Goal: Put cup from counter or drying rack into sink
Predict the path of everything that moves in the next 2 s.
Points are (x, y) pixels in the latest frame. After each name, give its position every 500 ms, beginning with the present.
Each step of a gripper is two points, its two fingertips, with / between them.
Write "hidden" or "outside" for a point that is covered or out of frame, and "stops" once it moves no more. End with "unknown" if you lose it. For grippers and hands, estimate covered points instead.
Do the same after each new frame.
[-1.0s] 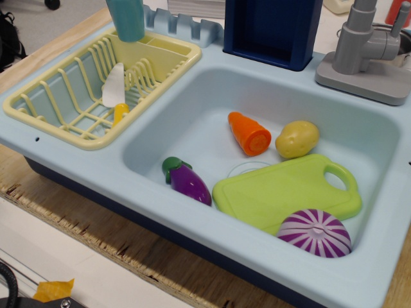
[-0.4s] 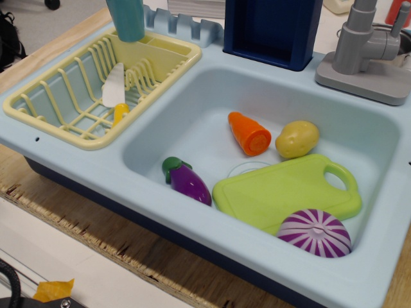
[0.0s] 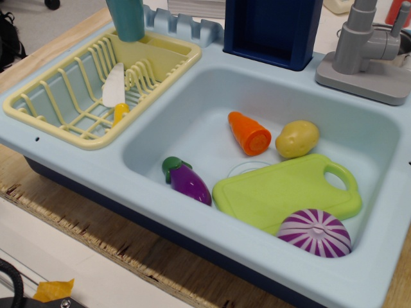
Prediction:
teal plastic cup: (125, 11) (134, 12) (136, 15) (149, 31) (179, 44)
black robot gripper: outside outside (117, 13)/(150, 19) (127, 29)/(166, 32) (154, 45)/(200, 45)

